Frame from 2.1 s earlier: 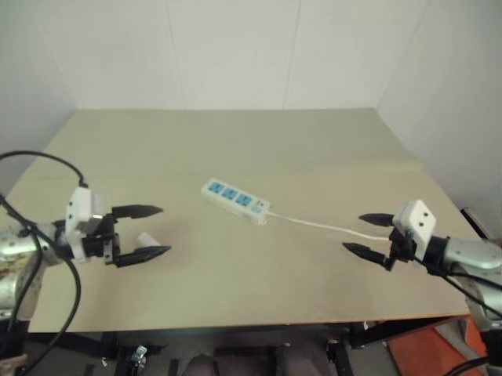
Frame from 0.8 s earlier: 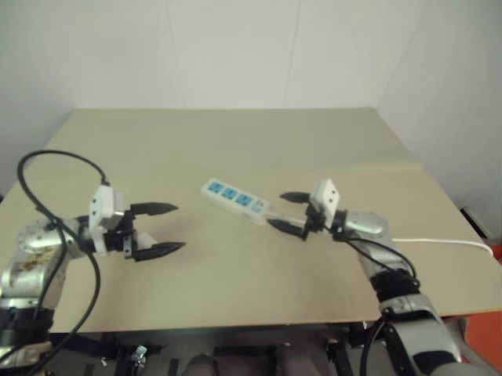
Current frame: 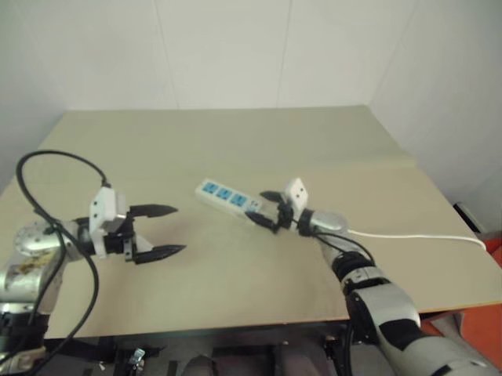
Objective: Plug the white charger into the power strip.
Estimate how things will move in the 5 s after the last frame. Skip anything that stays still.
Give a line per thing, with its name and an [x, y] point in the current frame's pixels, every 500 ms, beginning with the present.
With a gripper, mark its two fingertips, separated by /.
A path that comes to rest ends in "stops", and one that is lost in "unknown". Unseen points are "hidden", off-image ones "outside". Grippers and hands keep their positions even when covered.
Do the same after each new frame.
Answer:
white power strip with blue sockets: [230, 201] [229, 202] [228, 203] [229, 203] [235, 214] [239, 233] [238, 244] [236, 243] stops
left gripper: [187, 246]/[178, 210] [187, 248]/[178, 212] [187, 249]/[178, 213] [189, 248]/[181, 212] [182, 238]/[175, 202] [169, 230]/[170, 193] [157, 240]/[175, 206] [134, 255]/[166, 230] [131, 260]/[167, 238] [131, 261]/[168, 242] [140, 260]/[173, 243]
right gripper: [244, 212]/[259, 193] [239, 217]/[255, 197] [236, 219]/[254, 199] [236, 219]/[254, 200] [245, 229]/[260, 209] [256, 249]/[267, 224] [258, 258]/[266, 232] [256, 257]/[264, 231] stops

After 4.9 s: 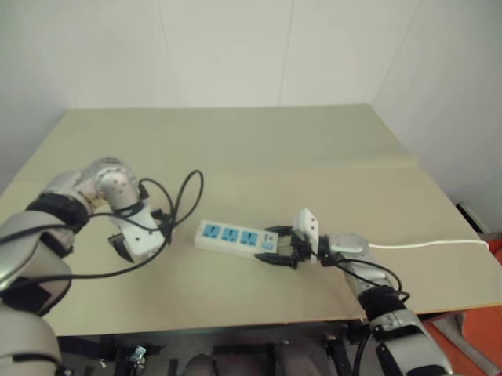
white power strip with blue sockets: [236, 240] [237, 239] [238, 238] [236, 245] [227, 252] [225, 254] stops
white charger: hidden hidden [178, 226] [215, 212] [241, 220] [242, 231] [238, 240] [241, 242] [240, 245] [237, 248] [238, 249]
left gripper: [134, 263]/[170, 244] [157, 253]/[181, 238] [180, 242]/[192, 231] [222, 212]/[224, 199] [248, 217]/[247, 203] [248, 228]/[248, 214] [244, 239]/[245, 226] [246, 239]/[246, 226] [246, 243]/[245, 230] [242, 246]/[241, 233] [243, 249]/[242, 236]
right gripper: [254, 255]/[263, 230] [255, 255]/[264, 229] [256, 254]/[265, 229] [256, 259]/[263, 232] [249, 265]/[256, 235] [247, 266]/[253, 237] [246, 267]/[253, 237] stops

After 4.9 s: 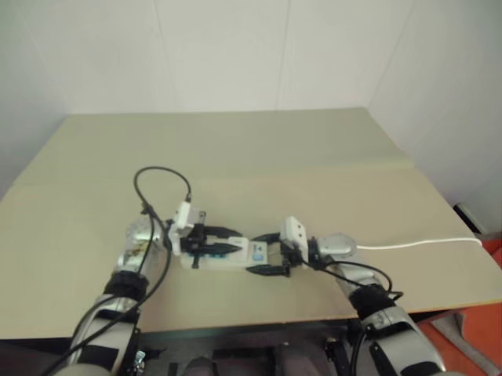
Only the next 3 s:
left gripper: [243, 248]/[242, 236] [243, 250]/[242, 238] [236, 258]/[235, 240] [229, 266]/[230, 235] [202, 229]/[198, 197] [184, 235]/[176, 201] [168, 255]/[161, 219]
right gripper: [246, 269]/[251, 240] [245, 269]/[251, 241] [243, 271]/[250, 243] [244, 271]/[250, 242] [250, 270]/[255, 240] [282, 268]/[284, 232] [329, 276]/[328, 237]

